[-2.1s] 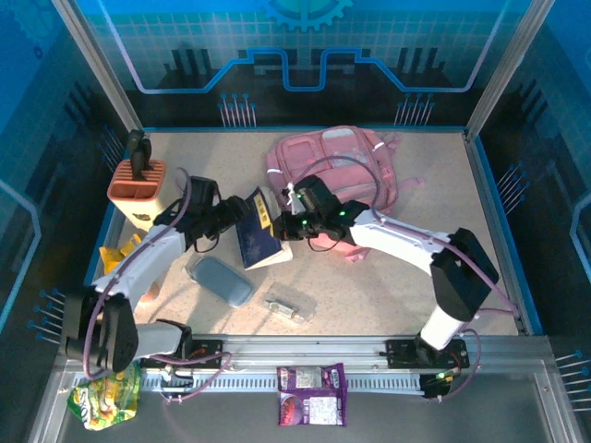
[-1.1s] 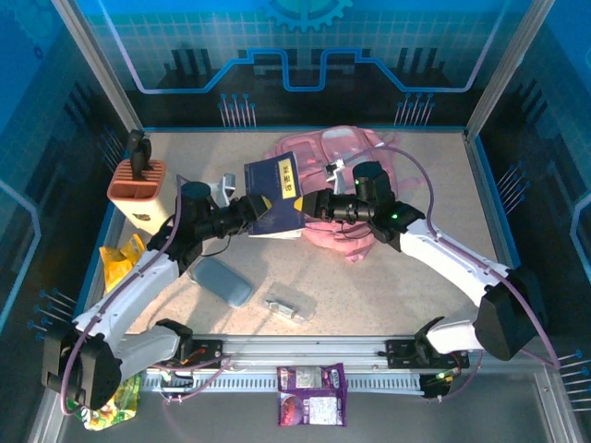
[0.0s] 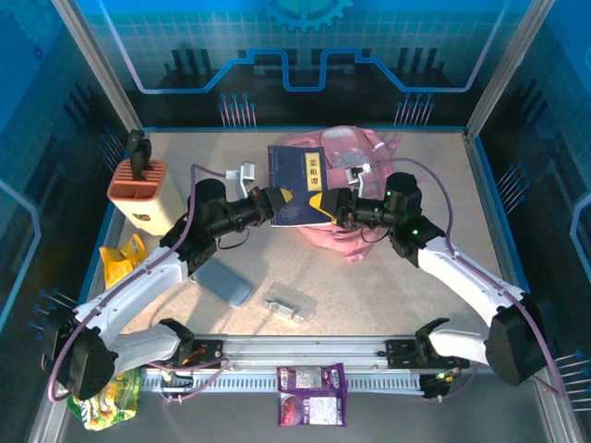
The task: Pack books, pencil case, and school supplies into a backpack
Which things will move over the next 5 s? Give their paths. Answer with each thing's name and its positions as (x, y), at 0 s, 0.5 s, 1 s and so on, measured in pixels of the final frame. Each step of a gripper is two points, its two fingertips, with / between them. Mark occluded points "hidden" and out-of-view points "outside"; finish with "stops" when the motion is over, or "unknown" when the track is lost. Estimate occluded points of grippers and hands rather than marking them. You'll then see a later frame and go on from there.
dark blue book: (298, 186) (305, 192) (362, 198) (398, 220) (395, 224) (392, 228) (379, 238) (346, 237) (322, 213) (316, 206) (317, 206)
pink backpack: (333, 188) (333, 188) (333, 188) (333, 188) (333, 189) (333, 190) (330, 195) (323, 206) (317, 212) (313, 212) (312, 212)
yellow book: hidden hidden hidden hidden hidden hidden (338, 194) (326, 203) (318, 208) stops
robot's left gripper: (287, 190)/(288, 189) (287, 199)/(292, 197) (292, 206)/(308, 209) (341, 209)/(355, 219) (347, 214)/(357, 223) (342, 215)/(342, 215) (325, 176)/(325, 176) (314, 180)/(315, 180) (306, 184)/(307, 184) stops
robot's right gripper: (312, 198)/(315, 205) (321, 207)/(321, 208) (377, 216)/(378, 217) (406, 234)/(409, 235) (406, 238)/(408, 240) (402, 240)/(404, 241) (394, 251)/(396, 253) (355, 246)/(356, 248) (325, 212)/(329, 216) (327, 218)/(334, 222) (329, 227)/(331, 227)

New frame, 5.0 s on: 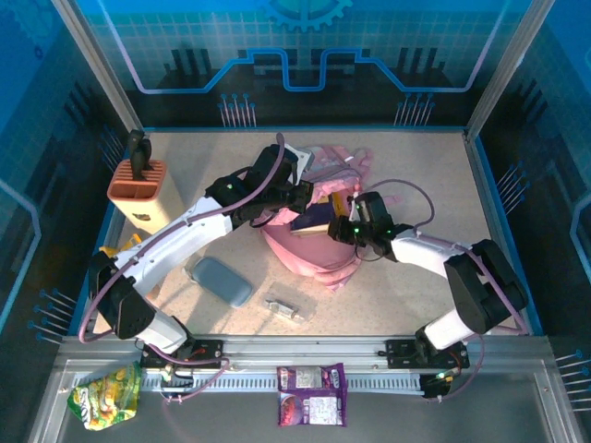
pink backpack: (312, 212) (310, 212) (307, 212) (307, 210) (307, 210) (309, 207) (313, 198) (321, 195) (330, 197) (335, 198) (335, 198)
robot's left gripper: (305, 185)/(306, 185) (306, 195)/(307, 195) (295, 226)/(309, 229) (245, 226)/(263, 220) (237, 224)/(248, 216) (255, 214)/(256, 214) (284, 224)/(285, 224) (307, 239)/(308, 239) (312, 240)/(312, 239) (315, 241)/(315, 241) (316, 239)/(317, 238)
robot's right gripper: (329, 226)/(332, 227) (341, 226)/(348, 228) (344, 243)/(354, 243) (315, 276)/(327, 273) (303, 280)/(314, 278) (310, 266)/(323, 265) (345, 223)/(361, 225) (354, 227)/(378, 228) (326, 266)/(343, 264) (325, 253)/(340, 254) (329, 251)/(338, 252)

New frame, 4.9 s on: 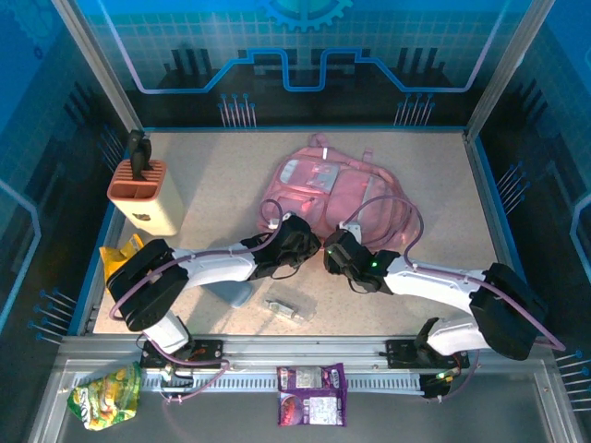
pink backpack: (335, 198) (335, 198) (335, 198) (334, 200) (330, 201) (326, 201) stops
robot's left gripper: (317, 238)/(317, 238) (316, 238)/(316, 238) (316, 237)/(317, 236) (314, 235)/(314, 235) (284, 230)/(285, 230) (274, 217)/(275, 216) (271, 220)/(283, 212) (299, 248)/(315, 234) (318, 259)/(329, 246) (323, 249)/(324, 248) (313, 243)/(314, 242)
robot's right gripper: (329, 250)/(339, 251) (328, 251)/(337, 251) (331, 250)/(334, 250) (342, 253)/(343, 253) (370, 254)/(370, 254) (348, 263)/(348, 263) (338, 263)/(339, 263) (338, 263)/(339, 263) (340, 266)/(340, 266) (340, 264)/(341, 263) (352, 261)/(352, 261)

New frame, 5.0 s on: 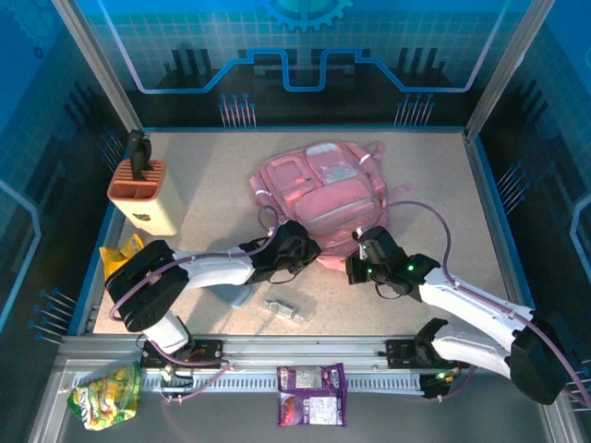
pink backpack: (322, 201) (320, 202) (318, 203) (318, 202) (317, 200) (317, 198) (317, 198) (317, 198) (315, 199) (311, 200) (309, 200)
robot's left gripper: (316, 245)/(317, 244) (298, 238)/(299, 237) (290, 236)/(292, 235) (290, 234)/(292, 234) (282, 225)/(283, 224) (267, 220)/(281, 213) (303, 244)/(317, 232) (307, 244)/(313, 236) (308, 240)/(308, 240) (273, 230)/(273, 230) (246, 229)/(253, 223)
robot's right gripper: (348, 262)/(349, 262) (360, 256)/(360, 256) (345, 255)/(349, 255) (346, 253)/(347, 253) (350, 248)/(351, 248) (338, 252)/(339, 252) (337, 252)/(338, 252) (337, 252)/(338, 251) (339, 251)/(340, 251) (344, 248)/(344, 248) (324, 257)/(324, 256)

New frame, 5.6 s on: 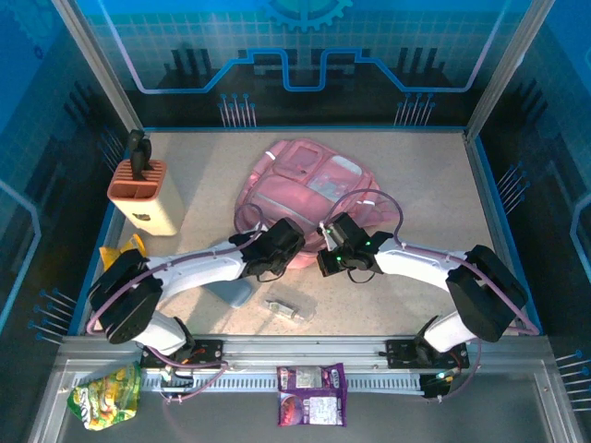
robot's left gripper: (282, 252)/(296, 237) (290, 244)/(290, 244) (271, 235)/(271, 235) (258, 232)/(260, 230) (280, 226)/(290, 221) (295, 233)/(305, 228) (278, 217)/(290, 211) (289, 230)/(305, 224) (302, 231)/(318, 225) (303, 235)/(320, 230) (309, 235)/(330, 231)
robot's right gripper: (320, 260)/(320, 260) (325, 254)/(326, 253) (341, 240)/(341, 240) (352, 236)/(355, 236) (337, 211)/(356, 213) (333, 217)/(351, 221) (318, 236)/(336, 239) (340, 219)/(353, 227) (337, 218)/(349, 230) (340, 217)/(340, 218) (342, 210)/(342, 211)

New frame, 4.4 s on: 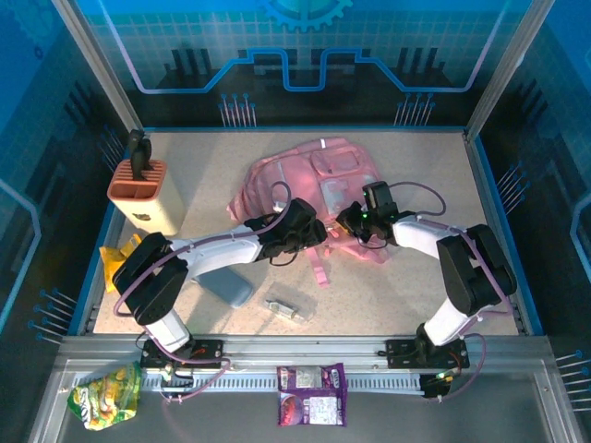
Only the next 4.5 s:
robot's left gripper: (303, 233)/(320, 228) (308, 237)/(327, 233) (313, 227)/(334, 225) (318, 219)/(332, 219) (312, 217)/(328, 218) (325, 219)/(338, 220) (327, 215)/(330, 216) (320, 218)/(322, 218) (317, 216)/(322, 217) (313, 216)/(314, 216)
robot's right gripper: (338, 218)/(341, 221) (341, 211)/(342, 211) (343, 208)/(344, 208) stops

